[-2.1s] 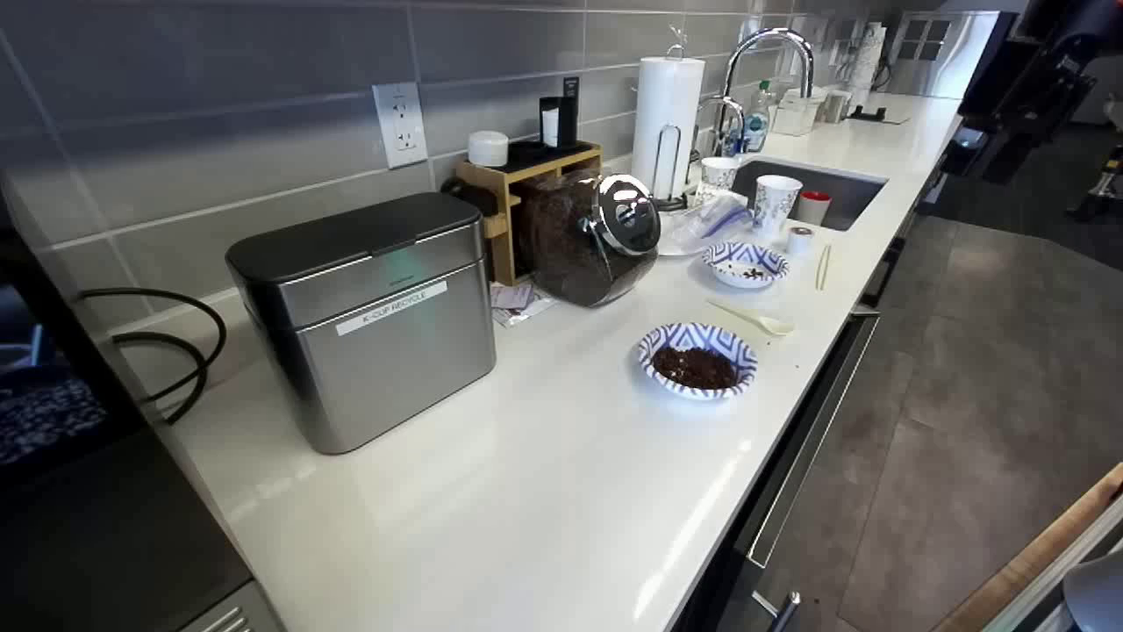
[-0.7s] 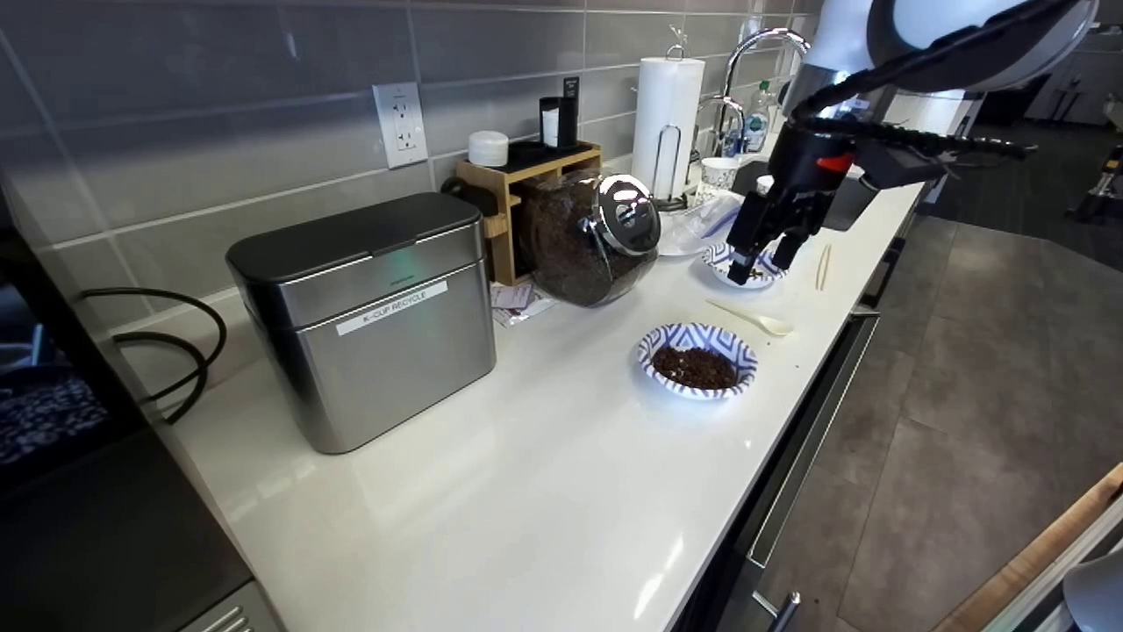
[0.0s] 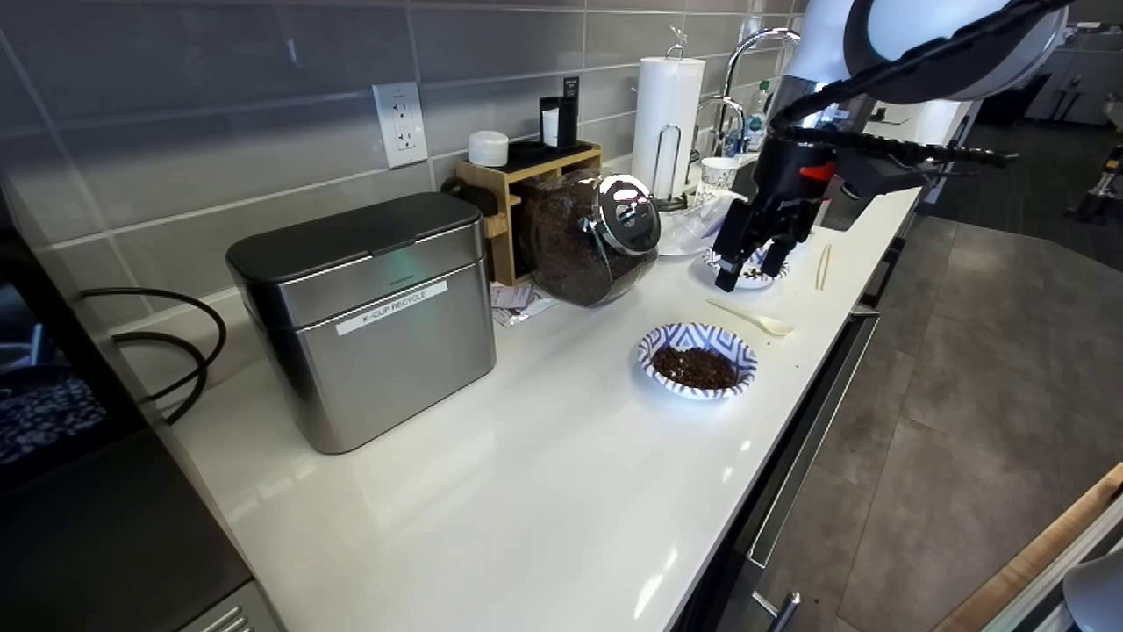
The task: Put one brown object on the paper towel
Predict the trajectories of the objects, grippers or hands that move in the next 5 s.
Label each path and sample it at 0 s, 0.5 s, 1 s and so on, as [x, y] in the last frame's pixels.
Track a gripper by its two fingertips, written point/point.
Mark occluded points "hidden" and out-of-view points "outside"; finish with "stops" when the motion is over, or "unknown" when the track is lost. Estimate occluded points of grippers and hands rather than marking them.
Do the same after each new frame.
brown coffee bean: [688, 365] [688, 365] [688, 365] [688, 365] [688, 365] [688, 365] [685, 366] [681, 366] [677, 367] [677, 356] [678, 342]
gripper: [765, 273]/[725, 288] [739, 296]/[695, 310] [722, 324]/[680, 336] [713, 345]/[677, 356] [710, 350]/[670, 363] [703, 356]/[670, 368] [697, 360]/[669, 370] [692, 360]/[669, 368] [684, 362]/[674, 365] [681, 361]/[677, 362] [679, 350]/[676, 351]

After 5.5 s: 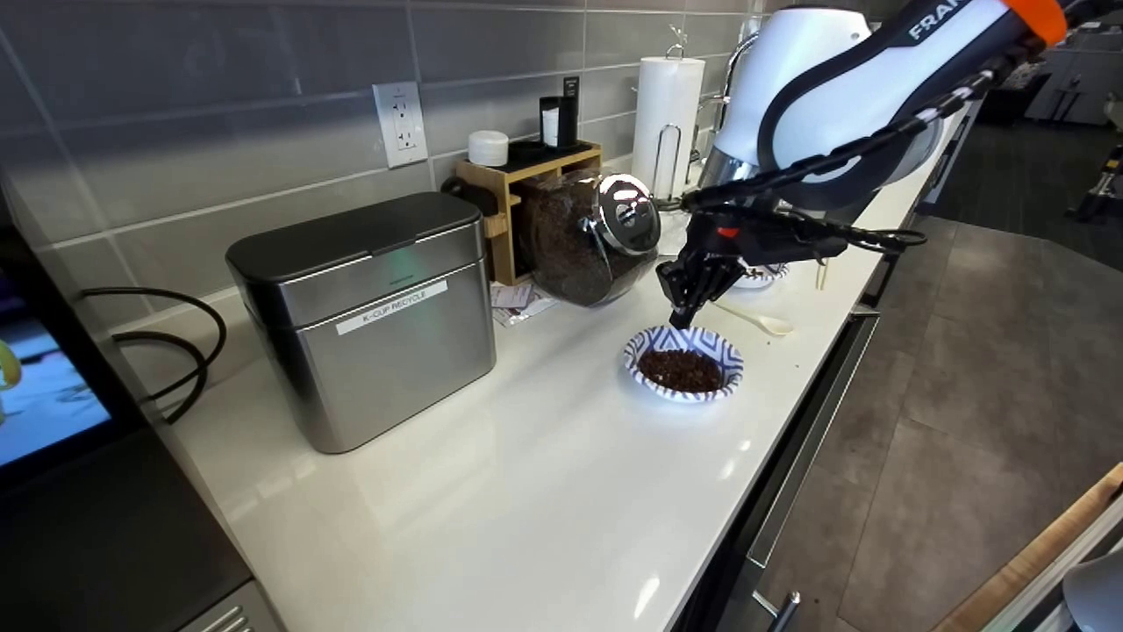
brown coffee bean: [679, 327] [734, 306] [767, 298] [770, 304] [774, 311] [782, 315] [790, 320] [782, 321] stops
gripper: [678, 325]/[675, 326] [737, 303]/[733, 303] [767, 295]/[764, 296] [771, 302]/[768, 303] [774, 309]/[772, 310] [782, 320]/[780, 321] [789, 318]/[787, 319] [781, 318]/[780, 319] stops

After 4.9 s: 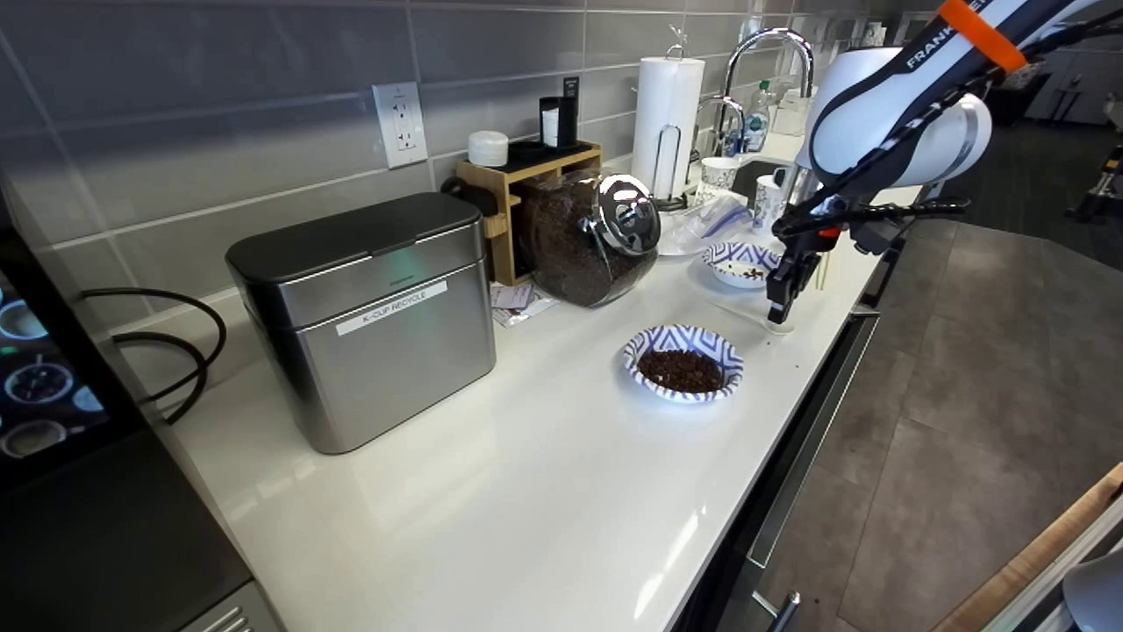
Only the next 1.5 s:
gripper: [777, 318]/[774, 321] [783, 310]/[767, 325] [786, 301]/[763, 321] [798, 276]/[773, 296]

